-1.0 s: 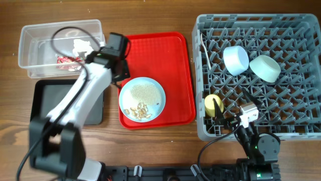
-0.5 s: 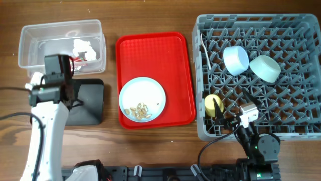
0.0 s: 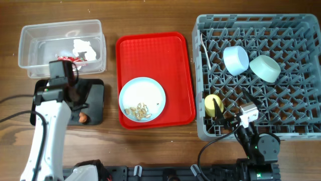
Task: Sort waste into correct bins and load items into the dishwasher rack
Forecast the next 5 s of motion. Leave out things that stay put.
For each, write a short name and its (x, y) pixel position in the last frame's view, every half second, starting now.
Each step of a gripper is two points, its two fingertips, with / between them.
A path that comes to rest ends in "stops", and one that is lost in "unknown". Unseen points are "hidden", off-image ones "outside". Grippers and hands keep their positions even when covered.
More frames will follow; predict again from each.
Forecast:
light blue plate: (142, 100) (142, 100) (141, 99) (139, 96) (135, 90) (120, 85) (90, 97) (78, 94) (60, 88) (58, 79) (110, 68)
rice and peanut scraps: (142, 101) (142, 101) (142, 100) (139, 97) (135, 91) (119, 86) (88, 101) (72, 102) (66, 102) stops
robot's left gripper: (76, 112)/(86, 88) (149, 96)/(163, 98) (158, 100)/(163, 102) (161, 103)/(161, 104) (159, 84)/(159, 84) (144, 84)/(144, 84) (112, 83)/(112, 83) (80, 75)/(80, 75) (55, 74)/(55, 74) (36, 76)/(36, 76) (118, 64)/(118, 64)

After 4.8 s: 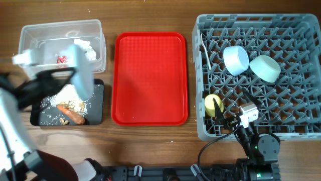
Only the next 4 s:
light blue plate: (81, 72) (154, 62) (212, 55) (213, 61) (214, 67) stops
robot's left gripper: (81, 70)/(81, 70) (190, 34)/(190, 34) (215, 40)/(217, 38) (207, 49)/(222, 43) (131, 38)/(153, 45) (75, 67)/(105, 68) (88, 95)/(113, 95) stops

